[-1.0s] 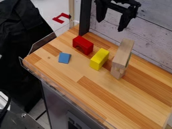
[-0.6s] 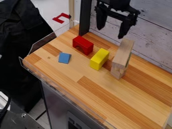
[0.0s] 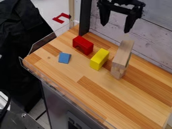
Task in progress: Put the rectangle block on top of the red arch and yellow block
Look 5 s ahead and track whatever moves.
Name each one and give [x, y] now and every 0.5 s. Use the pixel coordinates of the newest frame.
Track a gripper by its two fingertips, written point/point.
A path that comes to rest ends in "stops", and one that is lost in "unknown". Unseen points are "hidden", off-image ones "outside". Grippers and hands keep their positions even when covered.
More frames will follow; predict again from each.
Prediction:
long rectangular wooden block: [123, 53] [123, 53] [123, 53] [123, 53] [123, 53] [123, 53] [125, 33] [104, 25] [100, 33] [100, 43] [99, 47]
black robot gripper: [103, 26]/[126, 33] [113, 36]/[135, 45] [116, 41]/[139, 50] [113, 46]/[136, 55] [114, 48]/[134, 56] [117, 50]/[131, 55] [118, 31]/[133, 33] [96, 25]/[110, 24] [92, 34]/[105, 31] [93, 44]/[105, 41] [93, 48]/[104, 44]

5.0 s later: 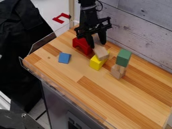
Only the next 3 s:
long rectangular wooden block: [99, 47] [97, 45] [94, 47] [92, 49] stops
black robot gripper: [93, 48]/[104, 44] [91, 47]/[102, 43] [89, 47]/[100, 44] [83, 48]/[100, 45] [83, 32]/[104, 30] [87, 25]/[111, 27] [88, 27]/[112, 32]

